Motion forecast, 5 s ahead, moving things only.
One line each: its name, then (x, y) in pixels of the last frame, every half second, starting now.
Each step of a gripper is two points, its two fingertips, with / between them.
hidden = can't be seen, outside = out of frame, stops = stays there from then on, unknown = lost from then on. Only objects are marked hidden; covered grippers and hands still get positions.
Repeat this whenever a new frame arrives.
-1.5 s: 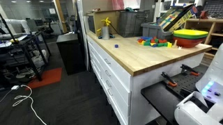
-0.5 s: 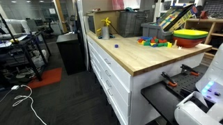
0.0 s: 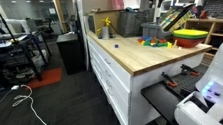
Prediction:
red rectangular block: (141, 41) (141, 41) (141, 41) (141, 41) (141, 41) (141, 41) (141, 41) (141, 41) (141, 41) (140, 41) (137, 38)
gripper: (158, 8)/(151, 8) (152, 16)/(143, 16) (149, 24)/(139, 25) (146, 27)/(136, 27) (144, 30)/(135, 30) (146, 33)/(137, 34) (146, 37)/(137, 37) (146, 38)/(138, 38) (145, 40)/(139, 40) (142, 40)/(139, 40) (140, 38)/(137, 37)

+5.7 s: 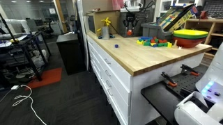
red rectangular block: (130, 33) (127, 36) (125, 38) (122, 43) (121, 44) (121, 46) (121, 48) (122, 49) (125, 50) stops
gripper: (132, 32)/(128, 31) (129, 34)/(125, 35) (127, 36)/(124, 37) (124, 41)/(121, 42) (123, 43)/(120, 45) (122, 45)/(120, 46) (123, 46)/(120, 48) (124, 48)/(121, 49) (127, 49)/(124, 50) (129, 49)/(125, 50) (130, 48)/(124, 51)

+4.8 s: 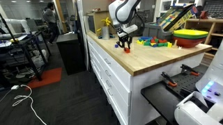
small blue cylinder block: (116, 46) (116, 46) (116, 46) (116, 46) (116, 46) (116, 46) (116, 46) (116, 46) (117, 46) (117, 46) (121, 43)
gripper: (129, 49)/(125, 51) (131, 45)/(123, 49) (129, 40)/(119, 43) (126, 37)/(116, 38) (124, 37)/(115, 39) (121, 38)/(113, 40) (119, 40)/(111, 42) (120, 43)/(113, 45) (120, 44)/(114, 46) (119, 46)/(116, 47) (120, 43)/(118, 43)

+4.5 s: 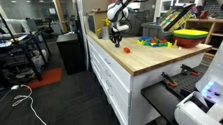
small blue cylinder block: (117, 45) (121, 43) (125, 40) (128, 38) (128, 40) (128, 41) (127, 43) (126, 45) stops
gripper: (119, 46)/(116, 47) (120, 42)/(118, 43) (125, 38)/(122, 39) (130, 39)/(127, 39) (132, 41)/(129, 42) (130, 42)/(127, 42) (128, 44)/(125, 44) (127, 45)/(125, 45) (127, 47)/(125, 47) stops

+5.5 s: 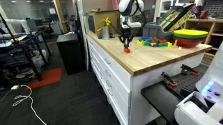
gripper: (128, 47)/(125, 47) (128, 47)/(125, 47) (128, 47)/(125, 47) (128, 47)/(125, 47) (128, 47)/(125, 47) (130, 46)/(122, 47) (129, 44)/(121, 45) (124, 43)/(121, 43) (124, 44)/(124, 44) stops

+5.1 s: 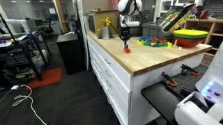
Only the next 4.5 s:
gripper: (125, 45)/(125, 45) (126, 45)/(126, 45) (126, 45)/(126, 45) (126, 45)/(126, 45) (126, 46)/(126, 46) (125, 45)/(125, 45) (124, 45)/(124, 45) (127, 43)/(127, 43) (132, 44)/(131, 44) (131, 45)/(131, 45)

